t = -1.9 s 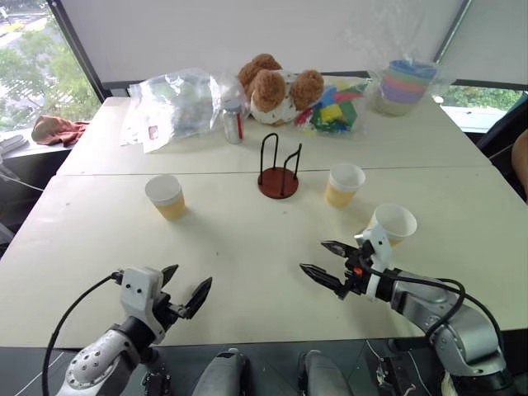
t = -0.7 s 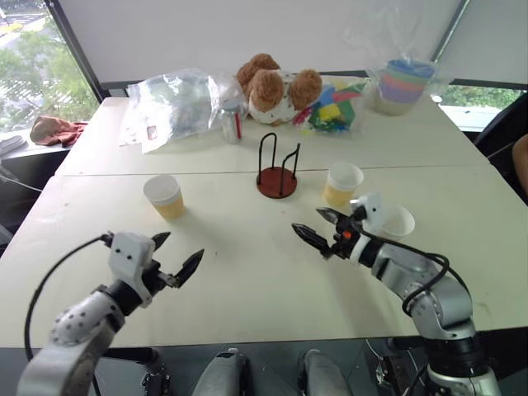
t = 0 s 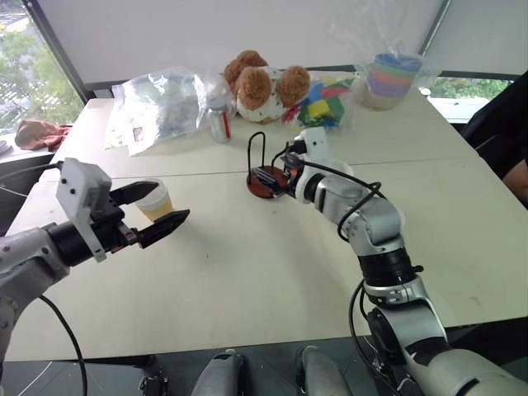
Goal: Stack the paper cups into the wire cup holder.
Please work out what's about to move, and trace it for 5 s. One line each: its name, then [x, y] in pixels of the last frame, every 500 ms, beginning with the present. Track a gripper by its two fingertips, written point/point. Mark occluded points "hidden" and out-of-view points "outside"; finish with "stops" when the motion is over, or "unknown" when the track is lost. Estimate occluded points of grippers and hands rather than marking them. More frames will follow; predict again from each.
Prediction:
wire cup holder with wooden base: [267, 172] [266, 190] [265, 209] [263, 232] [262, 234] stops
yellow and white paper cup: [379, 228] [379, 228] [379, 228] [380, 226] [380, 226] [380, 226] [380, 221] [321, 158] [280, 168] [266, 188] [259, 226]
left gripper: [159, 184]/[191, 210] [163, 190]/[193, 217] [167, 196]/[196, 223] [195, 218]/[216, 253] [214, 224]/[228, 265] [220, 223]/[234, 264] [218, 224]/[233, 264] [193, 224]/[208, 262] [192, 227]/[208, 264] [194, 226]/[211, 264] [194, 217]/[212, 254]
right gripper: [262, 167]/[252, 170] [264, 183]/[257, 187] [267, 200]/[263, 205] [286, 220]/[284, 250] [348, 208]/[344, 243] [377, 214]/[376, 249] [380, 225]/[375, 238] [334, 162]/[324, 180] [295, 168]/[287, 190] [276, 182]/[277, 205] [276, 184]/[294, 208]

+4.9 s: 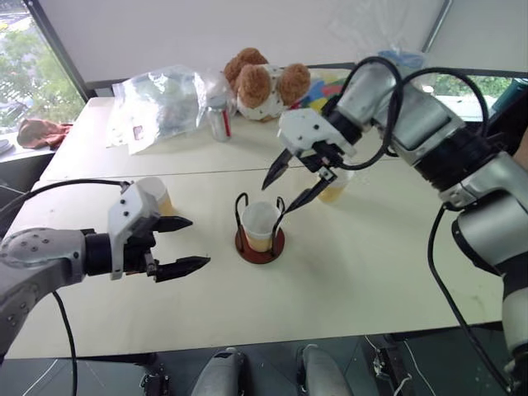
yellow and white paper cup: [335, 181] [328, 180] [329, 180] [315, 147] [287, 151] [268, 180] [264, 187] [267, 189] [267, 192] [263, 199] [261, 201]
left gripper: [193, 223]/[211, 259] [198, 194]/[216, 234] [196, 200]/[213, 238] [194, 205]/[210, 242] [192, 205]/[209, 241] [194, 201]/[212, 238] [197, 199]/[215, 235] [198, 199]/[216, 235] [199, 198]/[217, 235] stops
right gripper: [262, 190]/[282, 214] [330, 161]/[339, 184] [330, 176]/[331, 188] [319, 149]/[317, 158] [298, 153]/[296, 164] [280, 181]/[280, 193] [275, 189]/[277, 199] [280, 190]/[281, 201] [280, 194]/[282, 204] [267, 184]/[282, 203] [263, 186]/[286, 211]

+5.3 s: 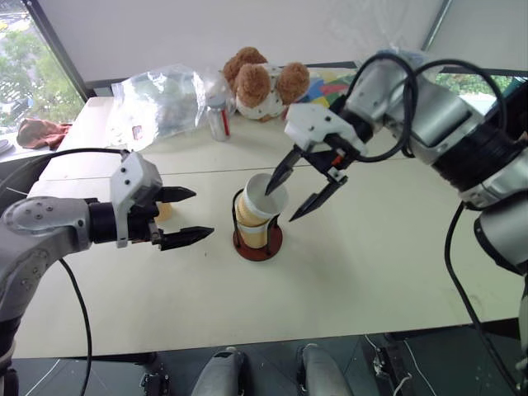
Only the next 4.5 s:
yellow and white paper cup: [261, 201] [260, 204] [258, 216] stops
yellow and white paper cup: [152, 199] [152, 199] [152, 199] [152, 199] [152, 199] [153, 189] [155, 177] [244, 173] [261, 180] [260, 203]
left gripper: [196, 194]/[214, 229] [197, 193]/[215, 229] [194, 190]/[213, 226] [171, 188]/[188, 224] [114, 177]/[127, 216] [136, 181]/[144, 204] [152, 185]/[157, 190] [234, 174]/[239, 185] [251, 177]/[254, 191] [265, 166]/[254, 192]
right gripper: [266, 195]/[289, 221] [259, 202]/[276, 223] [265, 205]/[268, 209] [276, 184]/[279, 195] [280, 167]/[285, 211] [289, 167]/[285, 206] [300, 163]/[292, 200] [342, 182]/[331, 219] [342, 195]/[328, 233] [341, 190]/[325, 226]

